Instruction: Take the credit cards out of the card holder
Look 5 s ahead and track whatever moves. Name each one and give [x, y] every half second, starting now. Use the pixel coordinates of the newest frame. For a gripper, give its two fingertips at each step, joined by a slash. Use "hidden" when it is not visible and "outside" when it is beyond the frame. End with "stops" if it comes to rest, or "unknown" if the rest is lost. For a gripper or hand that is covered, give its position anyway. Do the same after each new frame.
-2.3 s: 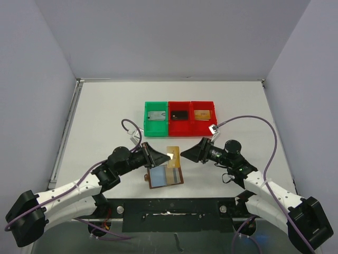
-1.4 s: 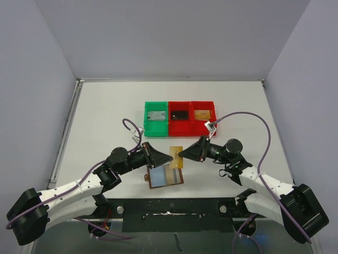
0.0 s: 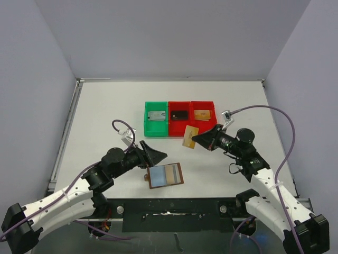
gold credit card: [191, 137] [212, 120] [206, 115] [200, 115] hidden hidden [202, 116] [202, 116] hidden hidden [203, 115]
robot's left gripper: [159, 155]/[166, 154] [144, 155]/[155, 154] [122, 153]/[134, 147] [126, 154]/[137, 149] [126, 154]/[137, 149] [126, 155]/[137, 150] [126, 155]/[137, 150] [126, 155]/[137, 150] [126, 155]/[138, 151] [128, 155]/[139, 150] [133, 158]/[143, 153]
robot's right gripper: [193, 137]/[193, 137] [217, 121]/[217, 121] [205, 114]/[205, 114] [209, 114]/[209, 114] [205, 113]/[205, 113] [203, 109]/[203, 109] [203, 110]/[203, 110] [203, 113]/[203, 109] [203, 115]/[203, 110] [202, 112]/[203, 106] [200, 109]/[213, 99]

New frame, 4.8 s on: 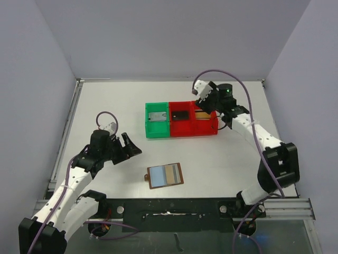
robot's left gripper: [130, 156]/[141, 151] [137, 161]/[145, 155] [156, 174]/[165, 171] [153, 177]/[162, 174] [151, 179]/[160, 175] [151, 180]/[158, 177] [149, 181]/[157, 179] stops
robot's right gripper: [203, 102]/[210, 93] [197, 121]/[212, 117] [186, 142]/[198, 147] [174, 161]/[185, 166] [170, 168]/[178, 171] [168, 169]/[175, 171] [169, 169]/[176, 171] [169, 170]/[176, 172] [168, 169]/[173, 171] [171, 168]/[177, 169] [170, 170]/[175, 171]

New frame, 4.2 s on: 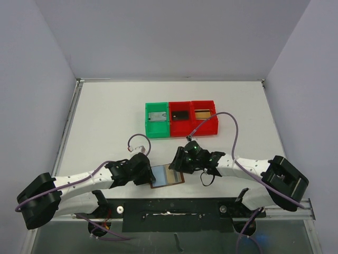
gold credit card: [172, 174] [172, 174] [172, 173] [172, 173] [172, 173] [172, 173] [172, 173] [171, 173] [171, 173] [170, 173] [165, 174]
robot's right gripper: [169, 168]/[175, 169] [171, 170]/[177, 172] [170, 170]/[175, 171] [170, 170]/[175, 171] [168, 169]/[174, 170] [166, 169]/[175, 169] [168, 171]/[178, 171] [169, 172]/[177, 172] [172, 171]/[175, 171] [167, 168]/[173, 168] [159, 168]/[165, 169]

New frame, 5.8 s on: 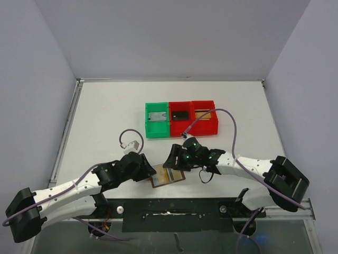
robot's right gripper: [164, 166]/[172, 168] [165, 164]/[177, 169] [167, 162]/[176, 166] [162, 168]/[166, 169] [164, 171]/[167, 172] [164, 172]/[166, 173] [164, 171]/[167, 172] [163, 170]/[167, 171] [165, 172]/[166, 172] [167, 170]/[167, 170] [170, 171]/[170, 171]

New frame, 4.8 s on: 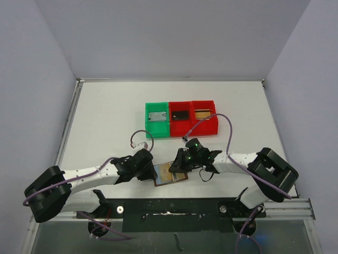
robot's left gripper: [154, 176]/[157, 176] [154, 176]/[157, 175] [154, 176]/[157, 175] [159, 170]/[163, 169] [162, 173]/[164, 173] [158, 176]/[160, 175] stops

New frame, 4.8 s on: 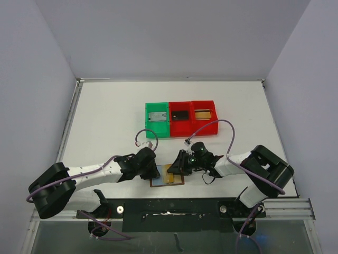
gold credit card: [168, 174] [172, 170] [175, 166] [185, 159] [194, 152] [205, 138] [215, 123] [209, 119] [201, 122] [204, 115] hidden
robot's left gripper: [158, 176]/[160, 176] [158, 176]/[160, 176] [156, 176]/[157, 176] [170, 173]/[172, 173] [164, 177]/[166, 176] [160, 176]/[162, 176] [156, 167]/[162, 167] [132, 148]/[143, 145] [114, 140]/[128, 137] [113, 143]/[126, 141] [110, 141]/[124, 139]
robot's right gripper: [167, 171]/[169, 172] [167, 174]/[167, 174] [175, 166]/[175, 166] [182, 163]/[183, 163] [194, 152]/[194, 152] [212, 133]/[212, 133] [217, 123]/[217, 123] [208, 119]/[208, 119] [199, 123]/[199, 123] [203, 116]/[203, 116] [207, 111]/[207, 111]

